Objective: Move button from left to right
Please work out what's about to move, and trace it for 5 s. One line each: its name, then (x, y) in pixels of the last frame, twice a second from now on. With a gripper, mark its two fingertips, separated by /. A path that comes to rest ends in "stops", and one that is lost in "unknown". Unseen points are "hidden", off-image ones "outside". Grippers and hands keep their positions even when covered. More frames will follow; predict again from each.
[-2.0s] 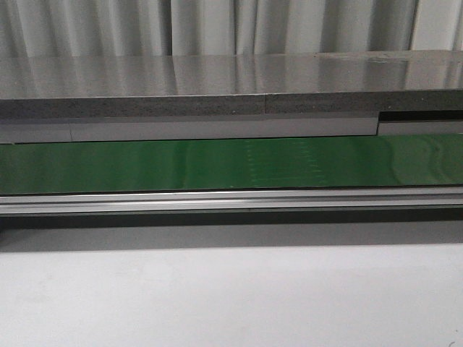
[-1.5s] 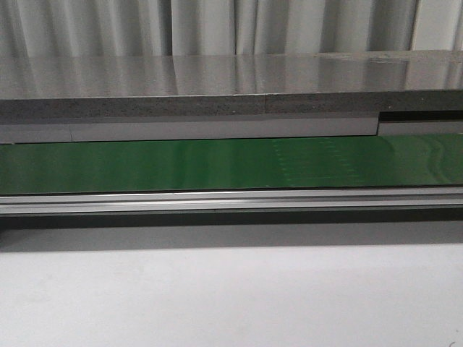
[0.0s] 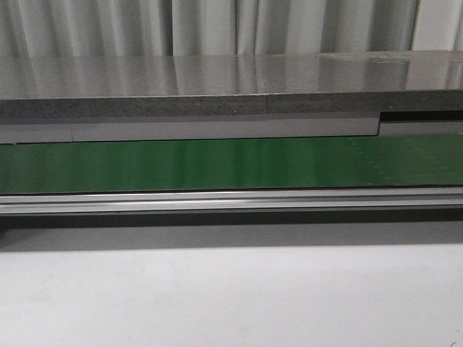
black push button with yellow cap: hidden hidden hidden hidden hidden hidden (9, 150) (31, 154) (62, 154) (92, 154) (123, 154)

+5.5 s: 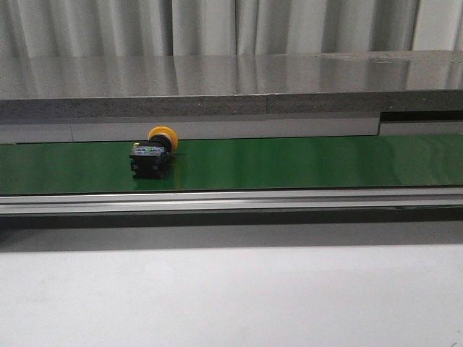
black push button with yellow cap: (153, 153) (184, 153) (217, 152) (248, 151) (279, 151) (309, 150) (342, 149) (371, 137) (396, 111) hidden hidden
robot's right gripper: outside outside outside outside outside (401, 76)/outside (332, 126)/(389, 126) (336, 169)/(372, 168) (366, 133)/(397, 129) outside outside

